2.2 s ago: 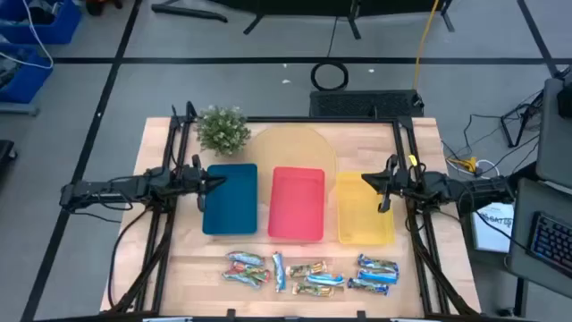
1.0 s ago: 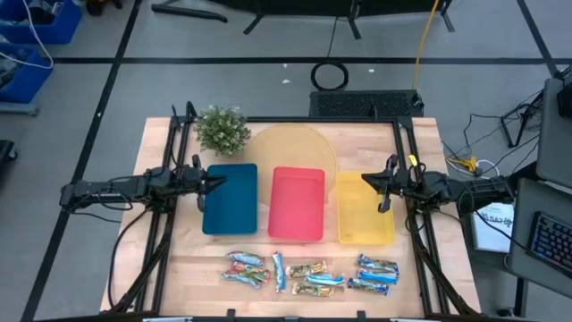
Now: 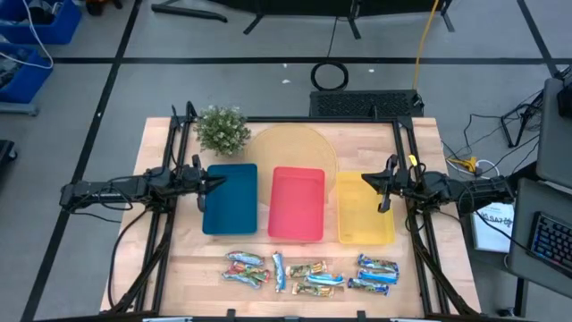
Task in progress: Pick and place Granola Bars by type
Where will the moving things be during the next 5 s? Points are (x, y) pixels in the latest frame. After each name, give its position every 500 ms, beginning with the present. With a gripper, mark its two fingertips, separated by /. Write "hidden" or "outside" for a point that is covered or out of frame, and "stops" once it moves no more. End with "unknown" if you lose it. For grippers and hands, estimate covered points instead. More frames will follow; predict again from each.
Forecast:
robot's left gripper: (227, 178)/(227, 181) (227, 178)/(227, 181) (227, 178)/(227, 181) (227, 178)/(227, 181) (227, 178)/(227, 181) (227, 178)/(227, 181) (227, 177)/(227, 180) (228, 178)/(228, 181) (264, 209)/(264, 212) (284, 242)/(282, 245) (282, 256)/(268, 261)

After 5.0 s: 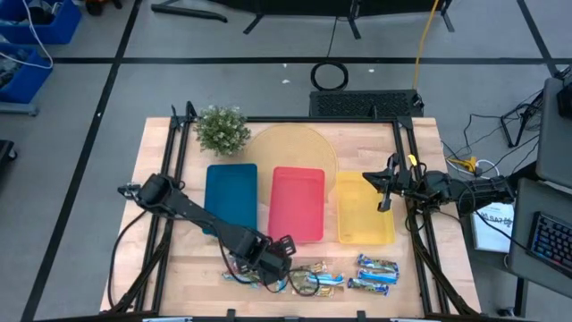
blue and white granola bar: (279, 272) hidden (280, 273) (281, 272) (282, 271) (288, 249) (296, 215) (300, 197) (299, 203) stops
robot's left gripper: (282, 256)/(268, 261) (287, 272)/(271, 277) (286, 260)/(273, 264) (282, 260)/(270, 263) (274, 259)/(272, 259) (293, 232)/(291, 234) (296, 187)/(296, 189) (292, 201)/(291, 203) (290, 201)/(289, 206) (291, 193)/(286, 205) (245, 188)/(245, 189)

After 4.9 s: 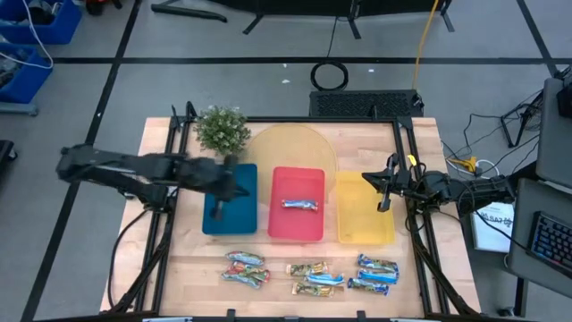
dark blue granola bar: (368, 286) (368, 286) (368, 286) (368, 286) (368, 286) hidden hidden (369, 286) (367, 286) (359, 278) (357, 236)
robot's left gripper: (250, 194)/(250, 194) (237, 187)/(237, 187) (237, 181)/(237, 182) stops
robot's right gripper: (361, 176)/(361, 176) (359, 180)/(359, 180) (360, 166)/(360, 166) (344, 209)/(344, 207) (352, 277)/(352, 277) (365, 302)/(367, 291) (368, 302)/(370, 291) (375, 295)/(378, 285) (373, 294)/(375, 287) (358, 292)/(358, 289) (373, 215)/(373, 213)

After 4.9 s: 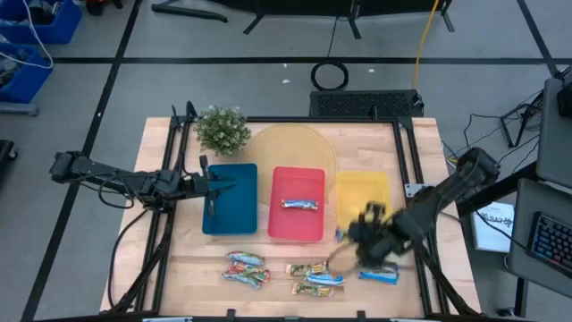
dark blue granola bar: (357, 236) hidden hidden hidden hidden (362, 205) stops
robot's left gripper: (237, 180)/(238, 185) (237, 180)/(238, 185) (237, 180)/(238, 185) (237, 180)/(238, 185) (237, 180)/(238, 185) (237, 181)/(238, 186) (237, 183)/(238, 188) (241, 191)/(241, 196) (245, 249)/(243, 259) (245, 261)/(239, 281) (238, 271)/(233, 289)
robot's right gripper: (363, 234)/(363, 232) (363, 205)/(363, 204) (369, 210)/(369, 208) (367, 212)/(368, 205) (353, 199)/(354, 192) (353, 183)/(353, 182) stops

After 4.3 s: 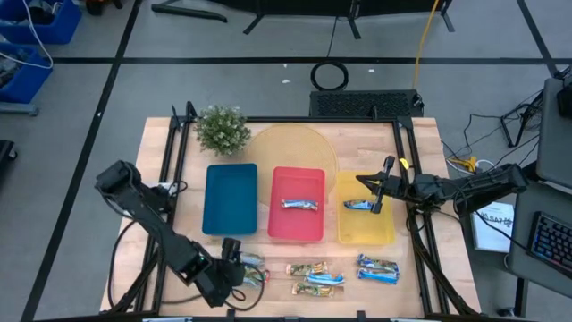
teal and red granola bar: (242, 279) (242, 279) (242, 279) (242, 279) (238, 283) (236, 289) (236, 290) (236, 291) (233, 290) (230, 275) (229, 238)
robot's left gripper: (246, 264)/(240, 282) (240, 267)/(235, 287) (237, 270)/(234, 285) (236, 273)/(234, 284) (231, 281)/(230, 283) (232, 278)/(232, 278) (230, 279)/(227, 291) (232, 281)/(228, 301) (232, 280)/(229, 295) (229, 289)/(229, 291) (229, 246)/(228, 248)

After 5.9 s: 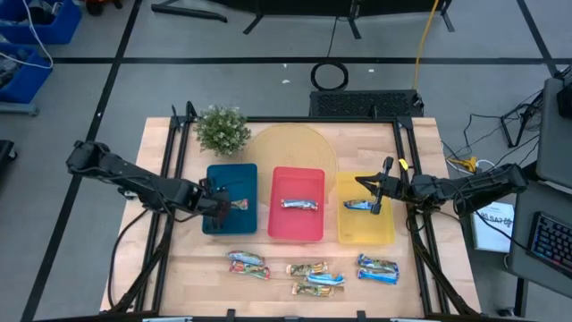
robot's left gripper: (223, 206)/(223, 208) (229, 204)/(230, 216) (233, 193)/(232, 195) (236, 202)/(236, 202) (237, 195)/(237, 197) stops
robot's right gripper: (355, 179)/(355, 179) (355, 179)/(355, 179) (355, 179)/(355, 179) (355, 179)/(355, 179) (351, 177)/(351, 177) (317, 205)/(317, 205) (298, 262)/(298, 262) (322, 279)/(322, 270) (339, 283)/(339, 270) (337, 284)/(336, 274) (333, 277)/(333, 274)

